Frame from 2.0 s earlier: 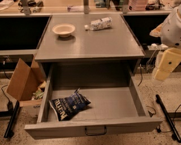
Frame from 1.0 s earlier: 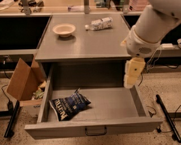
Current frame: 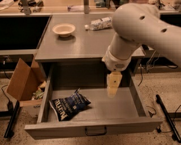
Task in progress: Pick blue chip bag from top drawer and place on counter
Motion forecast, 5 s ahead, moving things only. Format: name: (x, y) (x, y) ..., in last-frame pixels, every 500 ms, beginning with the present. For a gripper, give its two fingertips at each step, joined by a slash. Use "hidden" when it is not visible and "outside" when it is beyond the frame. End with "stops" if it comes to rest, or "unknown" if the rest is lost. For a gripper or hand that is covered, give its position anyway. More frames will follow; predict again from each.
robot gripper: (111, 97)/(102, 60) (108, 97)/(99, 61) (105, 98)/(96, 63) (97, 97)/(87, 64) (90, 100)/(80, 68) (88, 102)/(78, 71) (85, 105)/(75, 74) (84, 108)/(73, 79) (83, 110)/(72, 82) (80, 106)/(74, 92) (79, 101)/(76, 93)

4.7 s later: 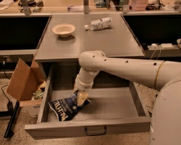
blue chip bag: (69, 107) (69, 103) (73, 98) (78, 92) (79, 89) (81, 77) (84, 68) (86, 61) (89, 52) (94, 40) (100, 34)
robot gripper: (79, 105)/(75, 95) (79, 99)/(77, 93) (83, 94)/(81, 88) (88, 89)/(86, 83) (89, 86)/(87, 80) (93, 75)/(91, 69) (95, 66)/(93, 60) (97, 59)/(96, 53) (101, 52)/(100, 45) (105, 41)/(104, 35) (109, 35)/(109, 29)

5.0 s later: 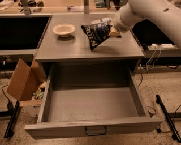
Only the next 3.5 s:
blue chip bag: (100, 34) (105, 32) (107, 32) (109, 32) (109, 32) (109, 35) stops
robot gripper: (109, 35)/(109, 29) (113, 36)/(113, 30) (115, 37)/(115, 31) (116, 37)/(116, 32) (116, 38)/(117, 32) (114, 45)/(121, 22) (115, 47)/(125, 16) (116, 46)/(127, 14)

